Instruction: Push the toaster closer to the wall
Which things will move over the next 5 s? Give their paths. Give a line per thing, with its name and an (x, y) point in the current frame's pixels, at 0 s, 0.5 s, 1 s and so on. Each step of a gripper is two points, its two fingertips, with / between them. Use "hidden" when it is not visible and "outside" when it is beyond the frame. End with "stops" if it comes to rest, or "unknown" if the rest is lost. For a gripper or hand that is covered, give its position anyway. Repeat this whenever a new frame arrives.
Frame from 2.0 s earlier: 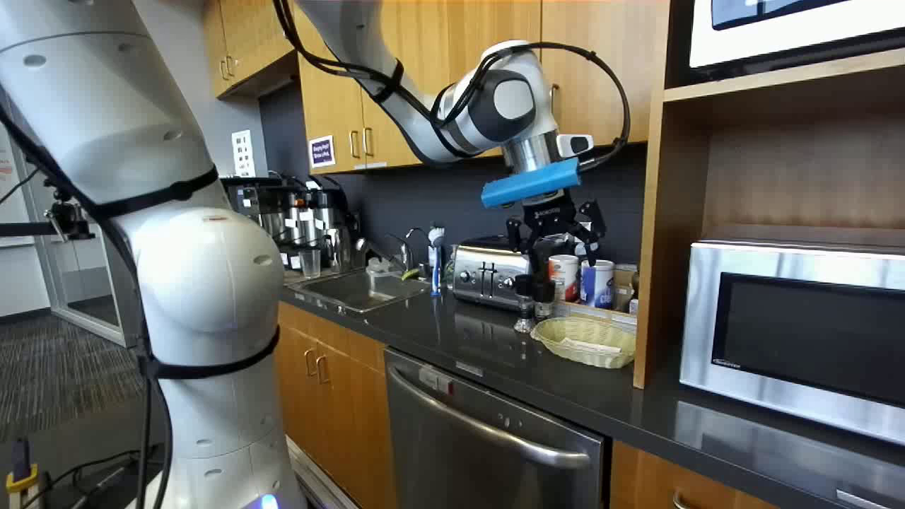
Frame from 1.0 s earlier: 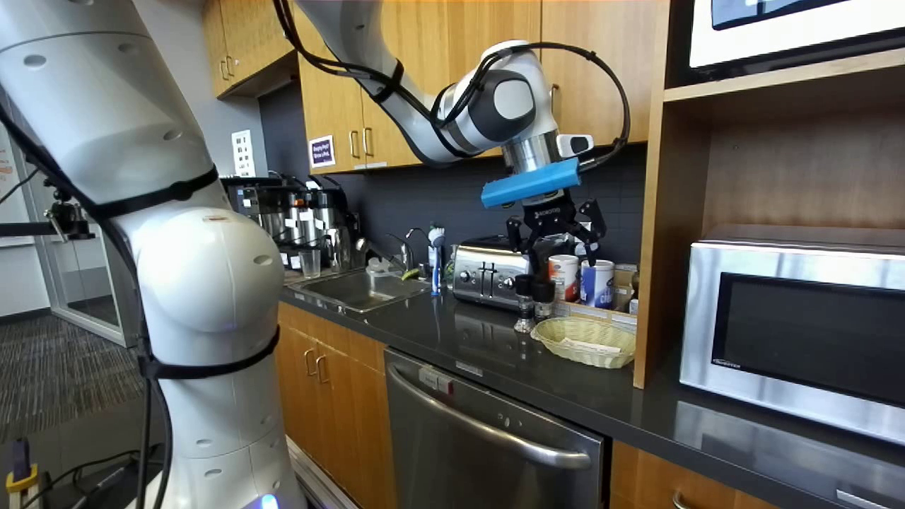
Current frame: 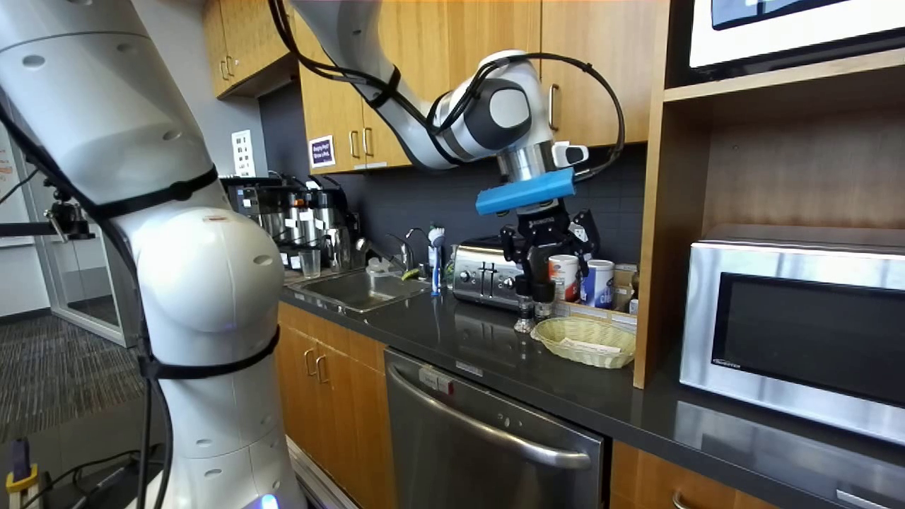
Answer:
gripper: (585, 276)/(533, 283) (571, 286)/(518, 295) (547, 304)/(492, 319) (546, 305)/(492, 325) (542, 311)/(492, 334) (542, 312)/(491, 334) (542, 312)/(491, 334) (542, 312)/(491, 334) (542, 312)/(491, 334) (531, 310)/(484, 332) (502, 307)/(462, 329)

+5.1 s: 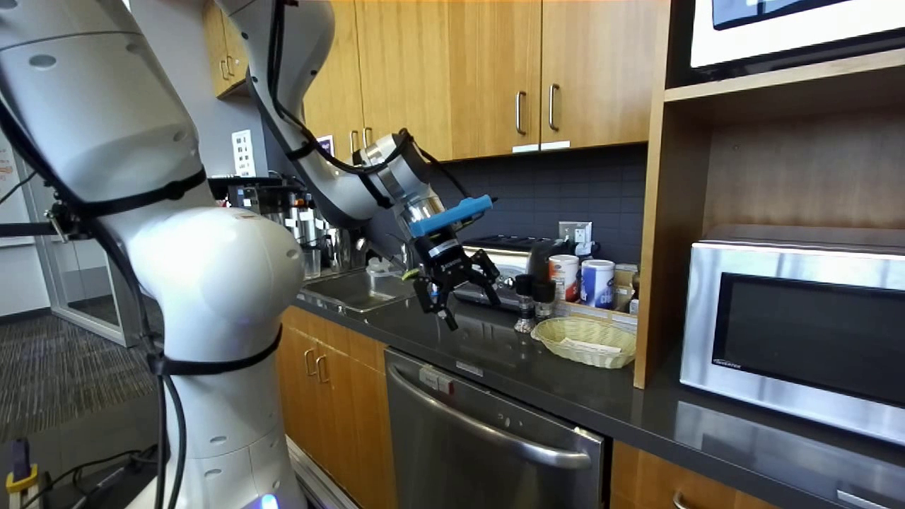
gripper: (497, 308)/(458, 329) (472, 314)/(440, 335) (442, 306)/(416, 327) (424, 302)/(402, 322) (424, 302)/(403, 322) (399, 296)/(384, 315) (379, 283)/(371, 303) (382, 276)/(376, 297) (397, 277)/(391, 298) (399, 274)/(393, 294) (413, 276)/(409, 287)

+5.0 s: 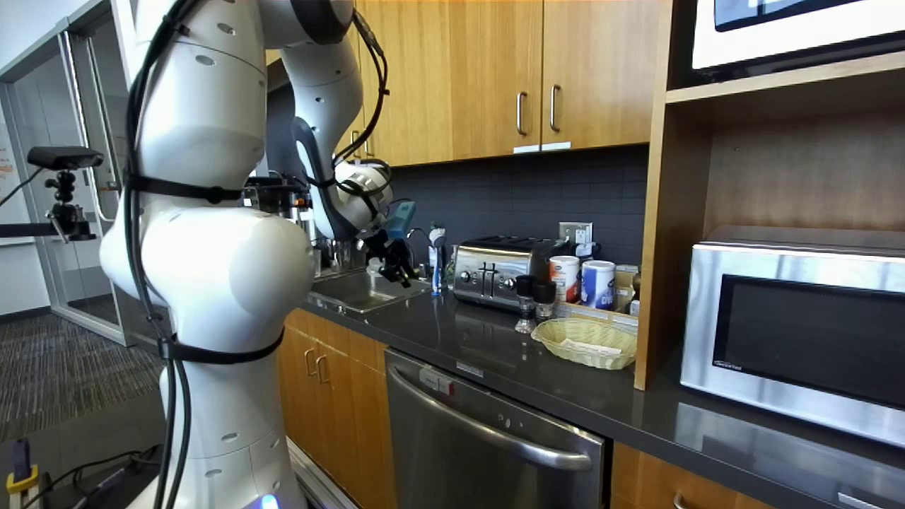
gripper: (413, 276)/(409, 287) (423, 278)/(423, 279) (430, 296)/(430, 296) (427, 293)/(424, 297) (427, 286)/(420, 300) (431, 299)/(431, 301) (432, 302)/(432, 302) (430, 302)/(430, 303) (412, 287)/(411, 287) (423, 276)/(423, 276) (443, 268)/(442, 268)

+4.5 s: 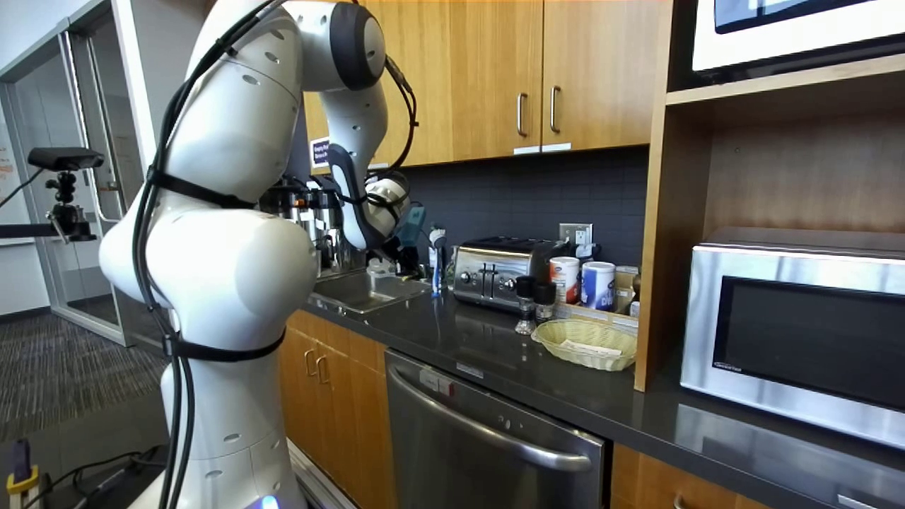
gripper: (421, 277)/(421, 277) (441, 268)/(441, 268) (456, 272)/(456, 273) (457, 274)/(457, 274) (459, 271)/(459, 272) (463, 269)/(463, 270) (465, 270)/(465, 270) (465, 270)/(465, 270) (463, 270)/(463, 270) (464, 269)/(464, 269) (472, 267)/(472, 267)

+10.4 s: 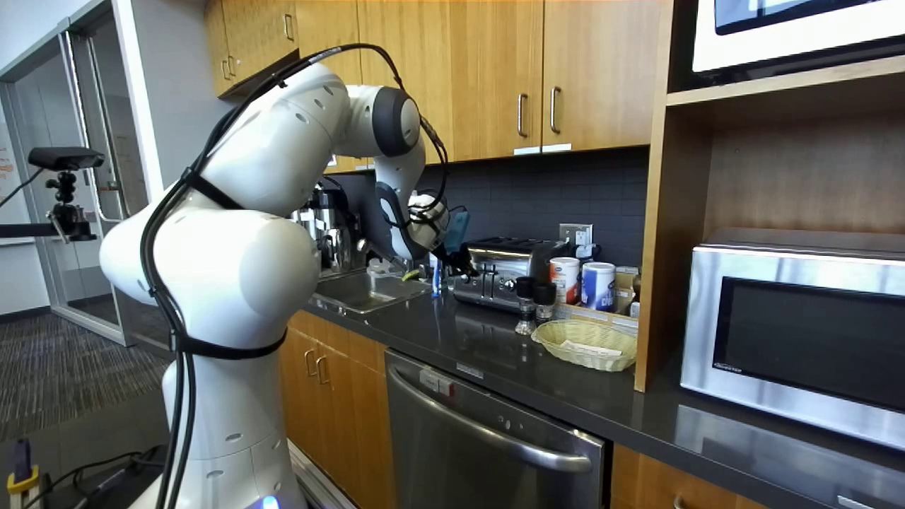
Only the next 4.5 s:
gripper: (475, 273)/(475, 273) (475, 273)/(475, 273) (475, 273)/(475, 274) (475, 273)/(475, 273) (477, 276)/(476, 276) (472, 274)/(472, 274) (459, 273)/(459, 273) (448, 265)/(448, 266) (438, 259)/(438, 259) (445, 256)/(445, 257)

